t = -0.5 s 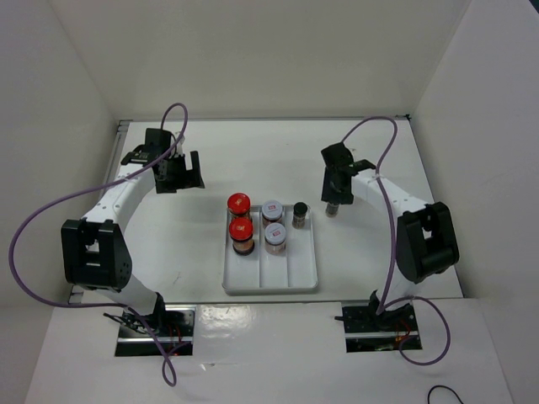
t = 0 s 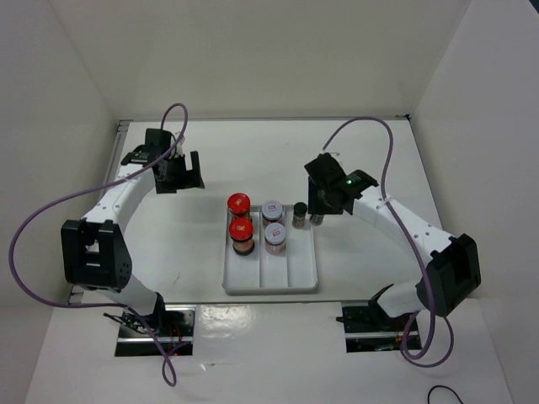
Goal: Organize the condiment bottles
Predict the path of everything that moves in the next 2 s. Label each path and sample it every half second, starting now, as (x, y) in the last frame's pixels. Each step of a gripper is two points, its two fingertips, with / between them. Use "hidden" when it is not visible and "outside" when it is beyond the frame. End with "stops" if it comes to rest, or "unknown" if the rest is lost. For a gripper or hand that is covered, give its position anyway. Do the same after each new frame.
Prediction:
small black-capped spice bottle: (318, 214) (307, 227) (302, 234) stops
robot's right gripper: (313, 210)/(328, 210) (302, 227)/(316, 227) (296, 233)/(310, 232) (293, 232)/(310, 231) (287, 230)/(316, 228)

